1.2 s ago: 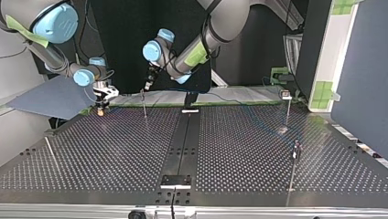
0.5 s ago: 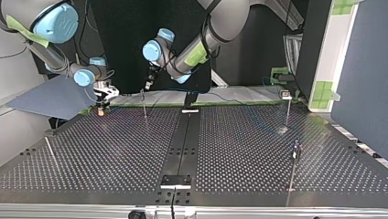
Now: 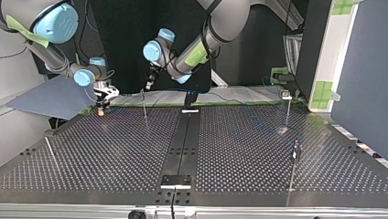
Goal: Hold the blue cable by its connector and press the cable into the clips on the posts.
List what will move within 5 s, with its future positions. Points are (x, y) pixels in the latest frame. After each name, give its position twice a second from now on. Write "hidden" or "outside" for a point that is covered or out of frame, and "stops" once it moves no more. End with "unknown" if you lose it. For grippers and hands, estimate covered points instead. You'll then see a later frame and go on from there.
robot's left gripper: (150, 85) (153, 86) (151, 88) (153, 91) (155, 91) (165, 91) (170, 84) (177, 77) (190, 66) (204, 57) (212, 47)
robot's right gripper: (105, 111) (106, 111) (107, 111) (108, 112) (108, 112) (109, 112) (110, 112) (111, 113) (112, 113) (113, 113) (110, 114)

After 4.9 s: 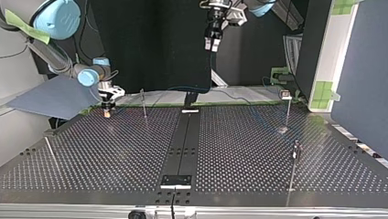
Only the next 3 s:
robot's left gripper: (211, 49) (217, 35) (218, 30) stops
robot's right gripper: (111, 113) (110, 114) (103, 114) stops

